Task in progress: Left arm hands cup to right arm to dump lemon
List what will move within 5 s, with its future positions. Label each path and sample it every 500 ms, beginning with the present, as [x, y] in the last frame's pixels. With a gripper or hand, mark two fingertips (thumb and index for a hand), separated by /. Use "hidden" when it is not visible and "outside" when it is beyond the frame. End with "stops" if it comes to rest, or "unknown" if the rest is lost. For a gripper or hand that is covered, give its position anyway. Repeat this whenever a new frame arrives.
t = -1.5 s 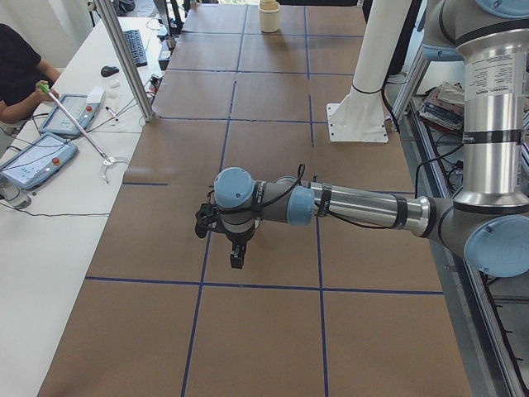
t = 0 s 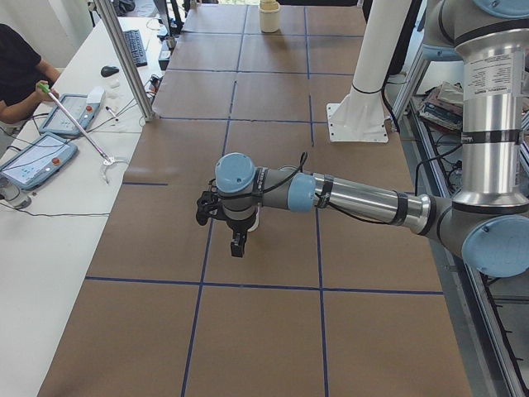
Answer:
white cup with handle: [246, 216] [246, 216] [246, 216] [246, 216] [246, 216] [246, 216] [242, 192] [235, 160] [229, 128] [227, 114] [226, 101]
robot's left gripper: [240, 252]/[246, 224] [238, 247]/[245, 219] [239, 223]/[245, 198] [241, 218]/[246, 197] [244, 227]/[248, 206] [250, 228]/[252, 215] [249, 212]/[249, 211] [239, 176]/[239, 175] [235, 135]/[235, 135] [236, 114]/[236, 113] [231, 104]/[231, 103]
robot's right gripper: [283, 5]/outside [284, 5]/[284, 0] [282, 4]/[282, 1] [280, 6]/[279, 2] [280, 6]/[279, 3] [280, 7]/[279, 4] [279, 10]/[276, 8] [269, 21]/[268, 19] [259, 35]/[259, 35] [263, 47]/[262, 46] [278, 59]/[274, 57]

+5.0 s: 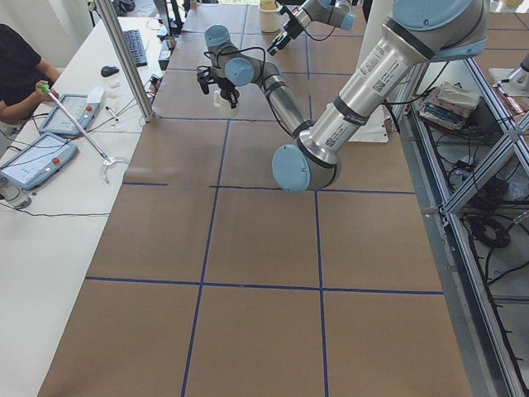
white cup with handle: [226, 102] [227, 94] [228, 86] [229, 78] [233, 67] [236, 62] [240, 59] [242, 57] [245, 57] [248, 56] [245, 52]
robot's left gripper: [231, 104]/[231, 103] [232, 98]/[232, 97] [238, 87]/[238, 86] [238, 82]/[237, 81] [240, 70]/[239, 69] [245, 64]/[245, 63] [247, 61]/[247, 61] [250, 60]/[250, 60] [255, 60]/[254, 59] [260, 57]/[259, 56] [263, 49]/[256, 41]
robot's right gripper: [277, 59]/[274, 56] [281, 64]/[275, 58] [272, 64]/[266, 55] [258, 62]/[253, 51] [256, 64]/[250, 53] [254, 64]/[249, 53] stops

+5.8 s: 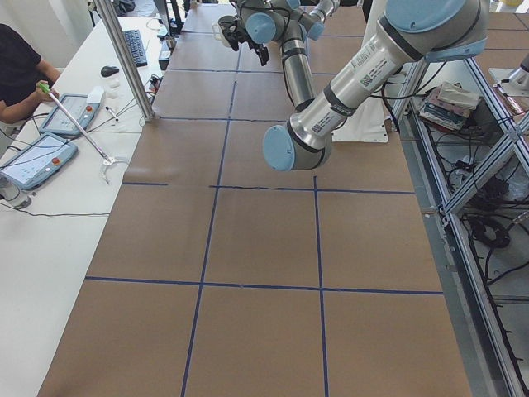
white cup with handle: [226, 31] [221, 22] [217, 12] hidden hidden hidden hidden hidden hidden hidden hidden
robot's left gripper: [264, 65]/[253, 50] [264, 75]/[253, 60] [262, 80]/[251, 65] [261, 81]/[250, 67] [261, 82]/[250, 67] [259, 82]/[248, 68] [252, 94]/[243, 78] [242, 111]/[236, 94] stops
robot's right gripper: [228, 42]/[225, 30] [219, 29]/[216, 18] [220, 19]/[218, 10] [229, 10]/[229, 4] outside outside outside outside outside outside outside

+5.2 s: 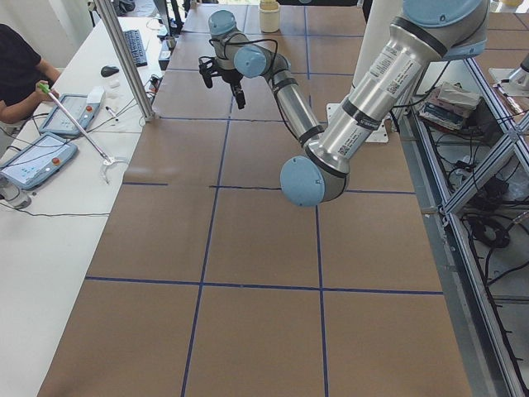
robot's right gripper: outside outside outside outside outside outside outside outside outside outside outside/[254, 0]

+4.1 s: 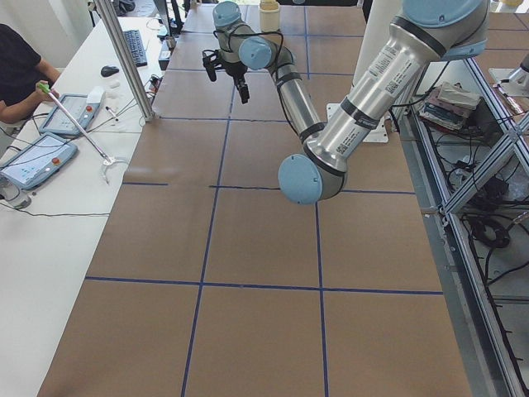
robot's left gripper: [245, 103]/[238, 86] [245, 103]/[238, 86] [244, 104]/[237, 87] [242, 101]/[235, 84] [239, 98]/[232, 81] [235, 92]/[229, 76] [231, 79]/[225, 63] [234, 66]/[229, 50] [238, 65]/[234, 49] [243, 64]/[240, 49] [246, 65]/[243, 52]
robot's right gripper: outside outside outside/[250, 2] [233, 8]/[233, 11] [227, 20]/[227, 18] [231, 38]/[231, 32] [235, 55]/[235, 46] [242, 64]/[242, 54] [244, 67]/[243, 57] stops

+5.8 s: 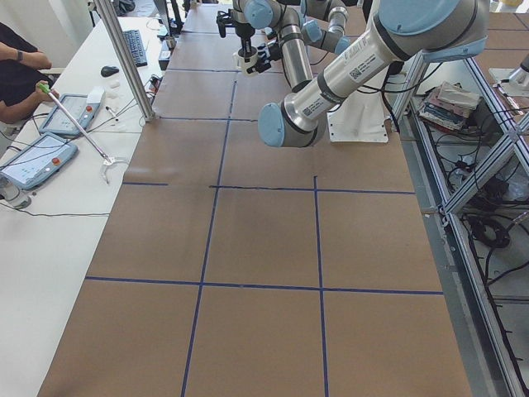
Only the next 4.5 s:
white cup with handle: [247, 61] [248, 62] [249, 62] [242, 68] [241, 102] [240, 136] [240, 168] [242, 195] [247, 213] [245, 219]
hand on the right: [1, 44]/[0, 50] [1, 43]/[0, 49] [1, 43]/[0, 49] [1, 43]/[0, 49] [1, 44]/[0, 50] [1, 45]/[0, 51] [1, 45]/[0, 51] [1, 45]/[0, 51] [1, 45]/[0, 51] [18, 64]/[13, 69]
robot's left gripper: [248, 64]/[246, 58] [248, 62]/[248, 61] [248, 60]/[248, 60] [242, 68]/[242, 67] [237, 96]/[237, 96] [240, 139]/[240, 138] [238, 180]/[238, 179] [237, 200]/[237, 199] [245, 219]/[245, 218] [244, 225]/[244, 224]
robot's right gripper: [247, 71]/[246, 61] [250, 73]/[247, 61] [253, 77]/[249, 63] [250, 76]/[247, 62] [246, 73]/[243, 60] [237, 62]/[234, 50] [229, 47]/[226, 36] [232, 25]/[228, 16] [239, 14]/[235, 6] [241, 9]/[238, 1]

